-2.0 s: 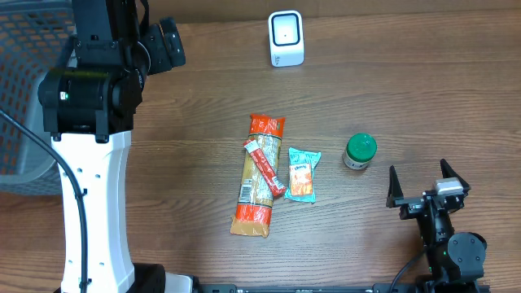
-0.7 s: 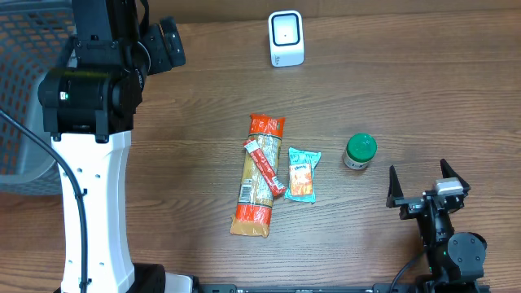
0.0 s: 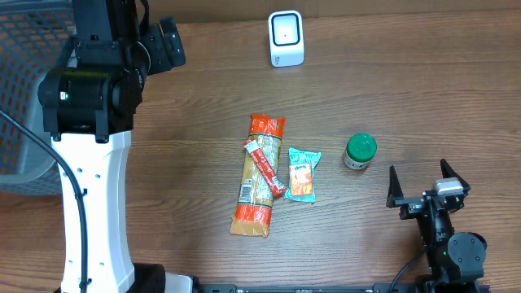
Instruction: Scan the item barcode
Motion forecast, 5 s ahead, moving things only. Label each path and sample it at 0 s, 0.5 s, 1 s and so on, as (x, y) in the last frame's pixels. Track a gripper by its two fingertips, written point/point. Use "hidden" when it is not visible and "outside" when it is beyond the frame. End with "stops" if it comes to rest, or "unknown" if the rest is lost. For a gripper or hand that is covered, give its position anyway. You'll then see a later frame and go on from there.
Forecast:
robot's right gripper: (394, 168)/(441, 161) (388, 169)/(433, 159) (423, 163)/(478, 155) (408, 128)/(459, 125) (377, 133)/(419, 141) (374, 129)/(415, 140) (373, 128)/(413, 142) (368, 136)/(407, 151) (357, 135)/(396, 149) (337, 144)/(375, 152) (344, 146)/(376, 153)

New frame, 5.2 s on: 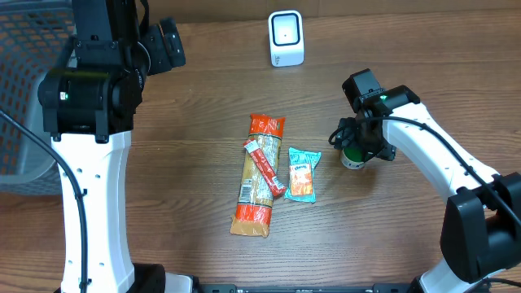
robot's right gripper: (344, 146)/(377, 153) (345, 148)/(377, 154) (345, 150)/(375, 156) (346, 153)/(373, 155) (344, 156)/(378, 155) (347, 155)/(373, 154) (341, 154)/(378, 153) (338, 148)/(375, 150) (339, 152)/(371, 155) (341, 156)/(368, 158) (346, 159)/(370, 160)

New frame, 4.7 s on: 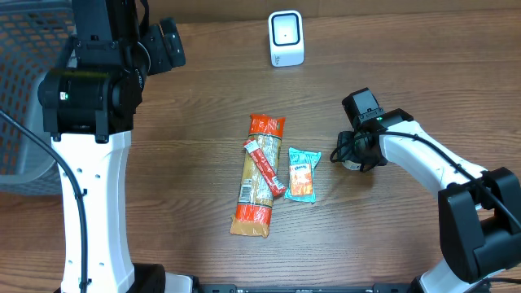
small jar with green lid: (357, 152) (357, 151) (357, 151) (361, 142) (363, 125) (361, 125) (361, 126) (357, 112) hidden hidden hidden
robot's right gripper: (342, 156)/(366, 158) (344, 152)/(369, 154) (344, 153)/(369, 155) (347, 142)/(373, 144) (348, 125)/(375, 127) (346, 126)/(373, 129) (346, 128)/(374, 130) (342, 111)/(370, 113) (327, 66)/(355, 67) (297, 27)/(322, 26) (283, 6)/(305, 5)

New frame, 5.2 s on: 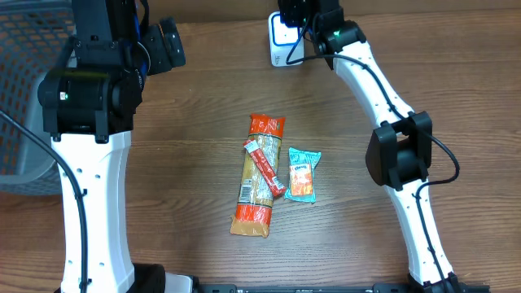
small jar with green lid: hidden hidden hidden (289, 18) hidden (430, 110) (426, 125) (423, 143) stops
robot's right gripper: (282, 2)/(304, 2) outside (279, 10)/(300, 12) (278, 8)/(300, 11) outside/(370, 4) (412, 89)/(439, 98) (409, 133)/(435, 140) (407, 142)/(434, 149) (408, 136)/(451, 147) (406, 112)/(450, 126) (361, 118)/(399, 123)

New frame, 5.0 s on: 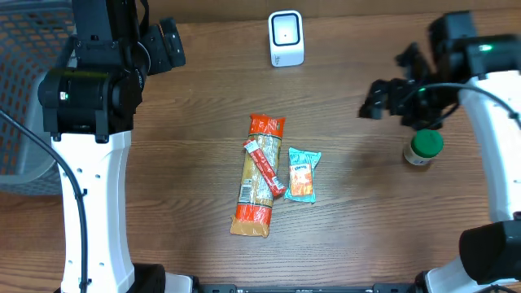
robot's right gripper: (361, 118)/(399, 123) (304, 159)/(339, 155) (301, 167)/(336, 162) (308, 167)/(340, 164) (316, 168)/(341, 166) (319, 162)/(349, 159) (320, 160)/(352, 157) (319, 157)/(351, 155) (315, 159)/(347, 157) (302, 173)/(326, 171) (303, 182)/(318, 180)

